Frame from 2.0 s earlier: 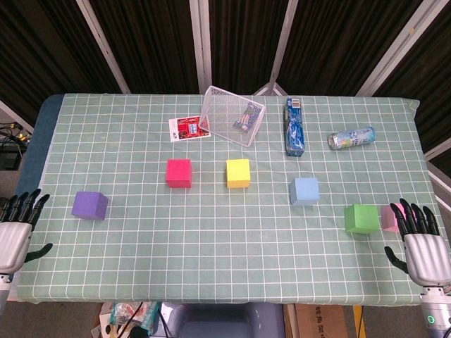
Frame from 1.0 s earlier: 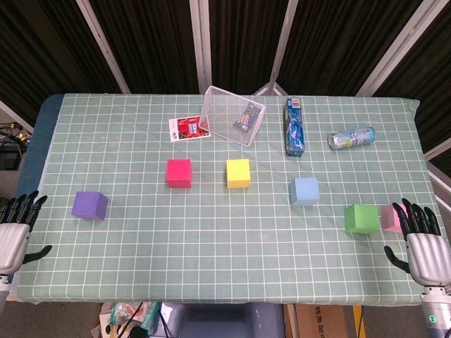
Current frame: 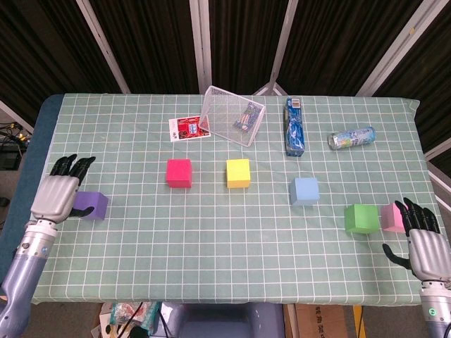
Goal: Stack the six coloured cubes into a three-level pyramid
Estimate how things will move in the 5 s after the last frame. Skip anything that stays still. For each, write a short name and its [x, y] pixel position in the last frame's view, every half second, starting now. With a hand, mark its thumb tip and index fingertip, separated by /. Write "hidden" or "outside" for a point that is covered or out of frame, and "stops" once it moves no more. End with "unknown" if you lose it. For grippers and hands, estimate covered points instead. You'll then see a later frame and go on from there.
red cube: [179, 173] [179, 173] [179, 173] [179, 173] [182, 171] [191, 172] [199, 173] [203, 172] [207, 173] [210, 174] [211, 175]
left robot hand: [93, 208]/[94, 158] [137, 183]/[146, 136] [161, 184]/[171, 142] [168, 184]/[178, 142] [172, 181]/[181, 142] [181, 181]/[190, 143] [190, 181]/[199, 143] [195, 182]/[202, 144] [199, 182]/[205, 145] [202, 184]/[207, 147] [203, 184]/[209, 147]

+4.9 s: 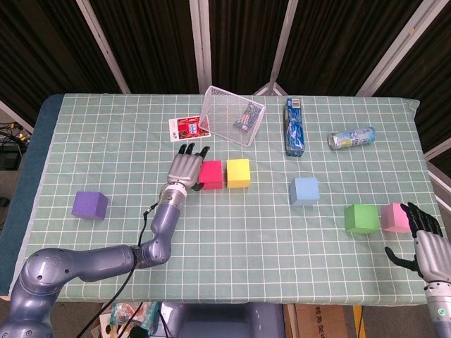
left robot hand: [203, 184]/[209, 147] [205, 183]/[210, 146] [206, 183]/[211, 146] [207, 184]/[213, 147] [209, 184]/[214, 148] [207, 191]/[215, 153] [209, 191]/[218, 150] [216, 187]/[223, 148] stops

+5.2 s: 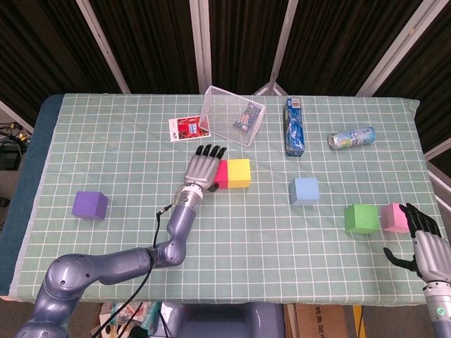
left robot hand: [218, 185]/[225, 148] [217, 189]/[225, 149] [206, 188]/[214, 145] [187, 183]/[195, 139] [166, 185]/[170, 139] [129, 199]/[128, 148] [98, 207]/[92, 155] [91, 202]/[82, 147] [89, 199]/[77, 144] stops
right robot hand: [385, 249]/[400, 205] [385, 249]/[400, 205] [385, 249]/[400, 205] [385, 249]/[400, 206] [386, 249]/[401, 205] [383, 247]/[397, 203] [366, 234]/[373, 190] [325, 210]/[319, 167] [312, 206]/[304, 167] stops

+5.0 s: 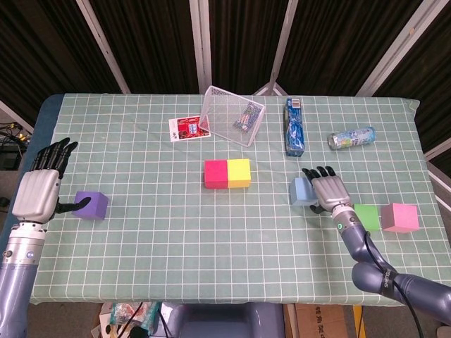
light blue cube: [304, 192] [302, 192] [296, 179] [287, 172] [276, 172] [270, 171] [264, 171] stops
left robot hand: [90, 199]/[77, 143] [91, 199]/[78, 144] [89, 196]/[76, 142] [85, 193]/[70, 139] [83, 193]/[67, 139] [81, 192]/[65, 138] [80, 192]/[63, 137] stops
right robot hand: [311, 206]/[302, 169] [307, 204]/[300, 165] [301, 190]/[293, 153] [292, 182]/[280, 146] [282, 182]/[269, 146] [276, 181]/[263, 146] [270, 181]/[255, 146] [270, 181]/[256, 146] [268, 182]/[254, 147] stops

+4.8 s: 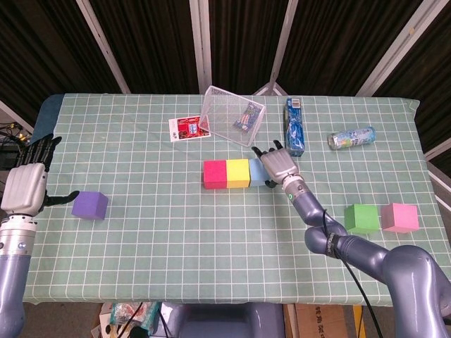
left robot hand: [78, 192]/[61, 138] [78, 192]/[61, 137] [80, 193]/[62, 139] [82, 194]/[65, 139] [82, 194]/[64, 139] [85, 196]/[68, 139] stops
right robot hand: [266, 182]/[252, 147] [268, 182]/[254, 148] [268, 185]/[254, 151] [275, 189]/[264, 153] [285, 189]/[276, 152] [292, 196]/[285, 159] [289, 200]/[281, 164] [286, 203]/[278, 167] [285, 205]/[276, 169] [283, 207]/[274, 171] [282, 208]/[273, 172]

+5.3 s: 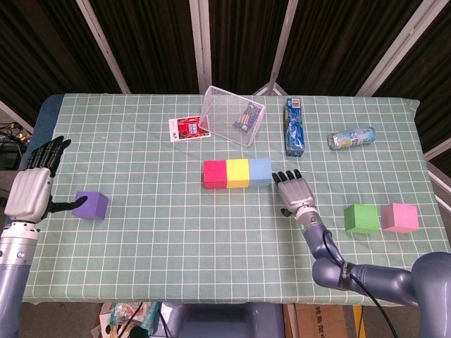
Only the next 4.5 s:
green cube: [362, 218] [362, 218] [362, 218] [362, 218] [362, 218] [362, 218] [362, 218] [362, 221] [353, 214] [323, 182]
right robot hand: [282, 209]/[273, 173] [282, 209]/[272, 173] [287, 205]/[279, 168] [298, 200]/[293, 161] [326, 198]/[328, 157] [344, 216]/[349, 174] [351, 231]/[354, 190] [358, 234]/[362, 195] [350, 225]/[353, 185] [321, 196]/[315, 153]

